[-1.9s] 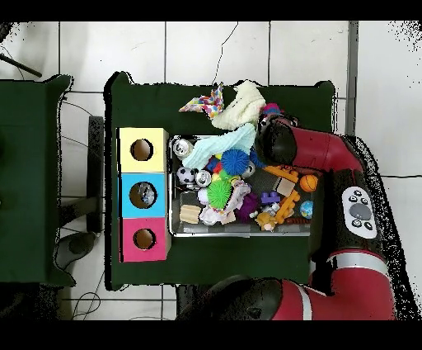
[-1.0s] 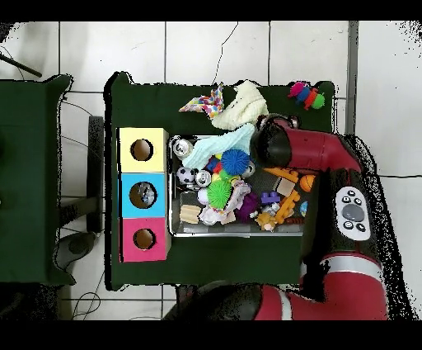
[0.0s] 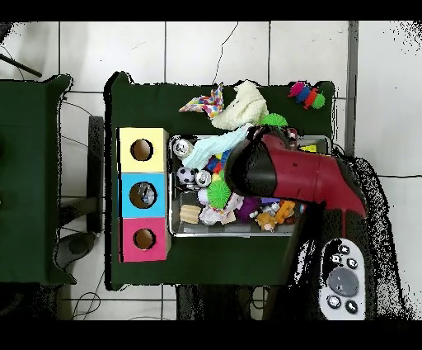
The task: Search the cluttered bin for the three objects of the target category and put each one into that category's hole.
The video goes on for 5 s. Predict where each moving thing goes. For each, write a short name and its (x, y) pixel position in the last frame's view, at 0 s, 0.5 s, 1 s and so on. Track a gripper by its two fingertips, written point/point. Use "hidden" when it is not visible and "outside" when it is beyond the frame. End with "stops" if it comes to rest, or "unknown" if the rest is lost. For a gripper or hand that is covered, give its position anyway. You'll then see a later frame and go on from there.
gripper: (276, 125)/(292, 126) (290, 142)/(307, 144) (289, 144)/(306, 146) (288, 144)/(304, 146) (289, 146)/(306, 147) (274, 146)/(290, 146) (250, 146)/(265, 147) (247, 146)/(262, 148) (247, 144)/(262, 147) (245, 147)/(259, 151) (233, 156)/(246, 158)

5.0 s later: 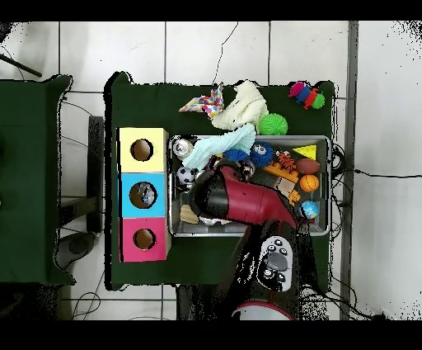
blue spiky ball: (235, 162) (235, 162) (235, 162) (235, 162) (235, 163) (236, 163) (237, 163) (237, 163) (239, 164) (239, 164) (245, 170)
gripper: (233, 156)/(246, 158) (223, 164)/(235, 166) (226, 164)/(238, 166) (231, 165)/(244, 167) (232, 172)/(244, 175) (233, 170)/(245, 173) (234, 169)/(246, 173) (237, 169)/(243, 171) (240, 172)/(240, 172) (240, 173)/(240, 173) (244, 185)/(244, 185)

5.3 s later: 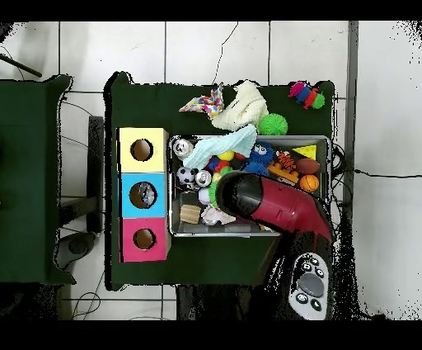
blue spiky ball: (255, 174) (274, 162) (274, 160) (274, 160) (274, 161) (276, 163) (278, 164) (278, 166) (277, 167) (276, 168) (280, 168)
gripper: (260, 182)/(260, 182) (279, 169)/(279, 169) (280, 166)/(280, 166) (280, 167)/(280, 167) (279, 168)/(279, 168) (281, 170)/(281, 170) (283, 172)/(283, 172) (282, 174)/(282, 174) stops

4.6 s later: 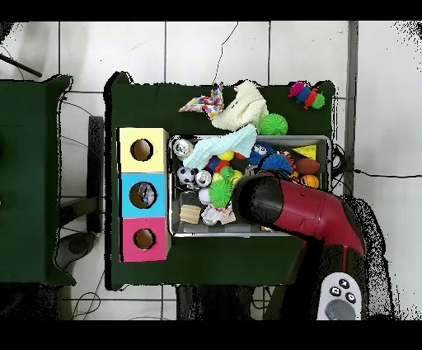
blue spiky ball: (276, 168) (281, 169) (288, 168) (294, 166) (294, 165) (294, 165) (294, 165) (296, 166) (302, 166) (306, 167) (306, 165)
gripper: (282, 175)/(282, 175) (285, 176)/(285, 176) (295, 177)/(295, 177) (299, 174)/(299, 174) (299, 173)/(299, 173) (299, 173)/(299, 173) (299, 173)/(299, 173) (300, 173)/(300, 173) (306, 174)/(306, 174) (311, 174)/(311, 174) (311, 172)/(311, 172)

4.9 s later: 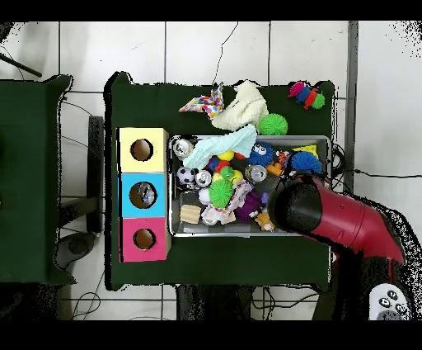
blue spiky ball: (306, 165) (304, 164) (270, 172) (265, 189) stops
gripper: (311, 173)/(311, 173) (310, 172)/(310, 172) (301, 175)/(316, 179) (304, 177)/(319, 181) (306, 176)/(321, 180) (304, 175)/(319, 180) (294, 172)/(308, 176) (288, 170)/(302, 174) (279, 178)/(291, 181) (279, 179)/(291, 181) (286, 177)/(298, 178)

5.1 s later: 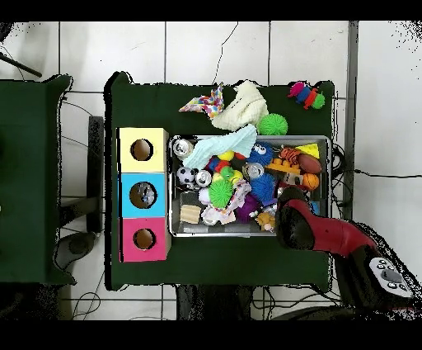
blue puffer toy with eyes: (262, 154) (262, 154) (262, 154) (262, 154) (262, 154) (261, 154) (256, 153) (250, 153) hidden hidden (260, 153)
gripper: (286, 175)/(298, 176) (285, 165)/(298, 166) (277, 157)/(289, 157) (277, 153)/(288, 153) (275, 152)/(287, 152) (278, 150)/(278, 150) (268, 151)/(268, 151) (260, 142)/(260, 142) (267, 136)/(267, 136) (275, 139)/(275, 139) (285, 154)/(285, 154)

